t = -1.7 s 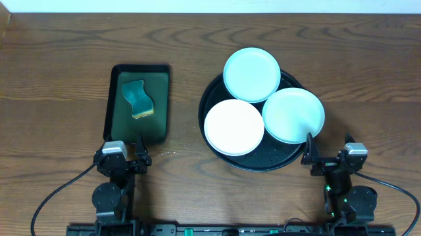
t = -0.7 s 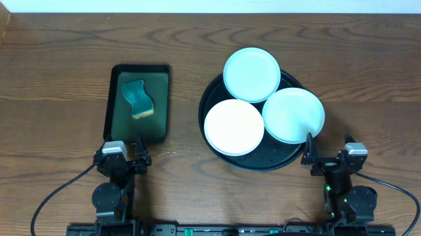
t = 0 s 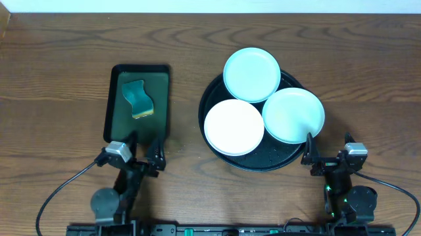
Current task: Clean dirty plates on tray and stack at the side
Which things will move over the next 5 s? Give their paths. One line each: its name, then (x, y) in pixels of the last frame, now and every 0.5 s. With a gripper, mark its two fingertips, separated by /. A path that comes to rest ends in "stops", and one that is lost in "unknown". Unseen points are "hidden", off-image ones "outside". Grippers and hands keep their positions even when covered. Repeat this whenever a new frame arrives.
left gripper: (134, 132)/(161, 136) (132, 98)/(152, 110) (129, 65)/(143, 85) (127, 59)/(140, 72) (125, 89)/(145, 78) (127, 91)/(148, 79) (125, 94)/(147, 83) (126, 97)/(151, 85) (127, 99)/(150, 91) (125, 103)/(150, 96) (128, 103)/(146, 98)

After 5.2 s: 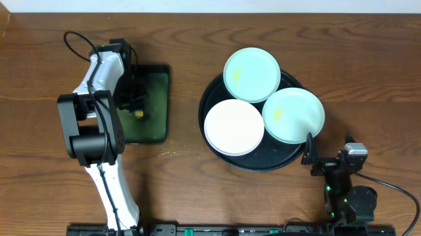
green and yellow sponge: (137, 100) (136, 100) (134, 96) (121, 78) (125, 85) (135, 103) (149, 95) (184, 92) (234, 125) (235, 127) (236, 128)
left gripper: (132, 102)/(142, 99) (131, 102)/(142, 98) (128, 97)/(139, 93) (117, 80)/(127, 74) (120, 89)/(131, 84) (129, 105)/(140, 101) (144, 98)/(153, 93) (180, 96)/(188, 90) (229, 127)/(240, 124) (225, 124)/(242, 119) (199, 115)/(219, 102)

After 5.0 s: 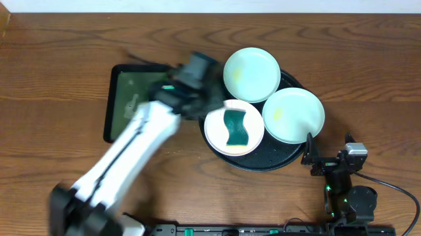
left gripper: (201, 115)/(222, 102) (163, 121)/(184, 106) (133, 127)/(155, 108) (133, 127)/(155, 108) (133, 127)/(155, 108) (133, 127)/(155, 108) (133, 127)/(155, 108) (136, 126)/(158, 109) (154, 125)/(175, 111) (172, 125)/(193, 113) (205, 125)/(223, 120)
right gripper: (309, 133)/(348, 133) (327, 137)/(369, 127) (332, 137)/(375, 121) (288, 119)/(321, 111) (255, 114)/(286, 114) (244, 128)/(280, 135) (253, 128)/(281, 137) (250, 136)/(269, 141) (250, 135)/(265, 140) (249, 133)/(261, 138) (249, 133)/(260, 138)

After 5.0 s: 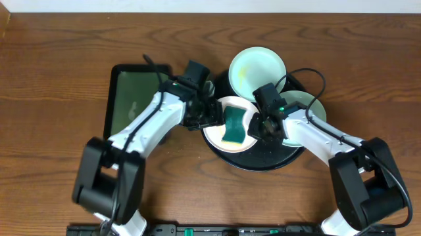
green and yellow sponge: (234, 125) (234, 125) (234, 125) (234, 125) (234, 125) (234, 125) (235, 126) (237, 127) (229, 120) (225, 112) (233, 118)
left gripper: (205, 125)/(223, 120) (218, 126)/(237, 123) (222, 126)/(243, 125) (223, 126)/(244, 126) (224, 127)/(245, 127) (224, 127)/(243, 128) (225, 127)/(244, 129) (229, 128)/(243, 130) (224, 119)/(234, 122) (220, 112)/(232, 114) (227, 120)/(239, 119)

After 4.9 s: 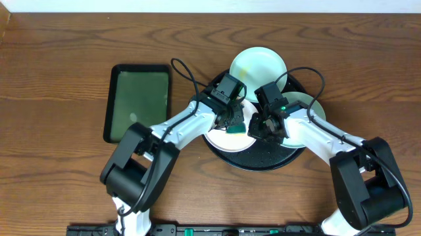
green and yellow sponge: (235, 119) (226, 117) (219, 113) (230, 116) (228, 118) (214, 116) (213, 114) (221, 121) (226, 129) stops
mint green plate: (259, 75) (254, 74) (252, 73) (250, 73) (247, 73) (244, 73) stops
mint green plate: (295, 120) (292, 118) (290, 117) (290, 116) (288, 114) (286, 113) stops
left gripper: (229, 121)/(241, 119) (221, 117)/(232, 119) (214, 114)/(225, 116) (225, 118)/(236, 117) (222, 120)/(235, 116) (209, 117)/(222, 114) (208, 116)/(220, 113) (215, 122)/(227, 119) (219, 129)/(232, 127) (221, 130)/(233, 129) (221, 131)/(234, 131)

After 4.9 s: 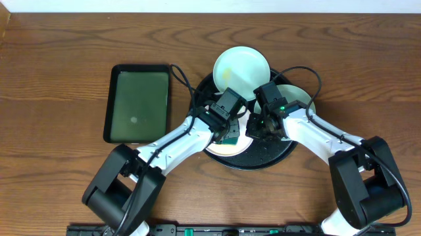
green and yellow sponge: (228, 130) (222, 128) (216, 126) (223, 122) (229, 119) hidden hidden hidden (136, 115) stops
white plate: (226, 128) (225, 128) (224, 127) (225, 128) (226, 128) (227, 124) (228, 120) (230, 101) (234, 71) (265, 68) (303, 71)
left gripper: (222, 131)/(236, 132) (216, 128)/(229, 130) (210, 126)/(222, 128) (217, 123)/(229, 123) (213, 120)/(226, 118) (189, 114)/(201, 112) (165, 109)/(176, 107) (147, 110)/(158, 108) (134, 116)/(145, 113) stops
right gripper: (247, 133)/(257, 138) (246, 133)/(256, 138) (245, 134)/(255, 138) (246, 133)/(256, 138) (247, 131)/(257, 136) (248, 127)/(258, 130) (250, 122)/(258, 125) (238, 97)/(243, 101) (218, 57)/(216, 65) (259, 59)/(258, 66) (314, 71)/(318, 77)

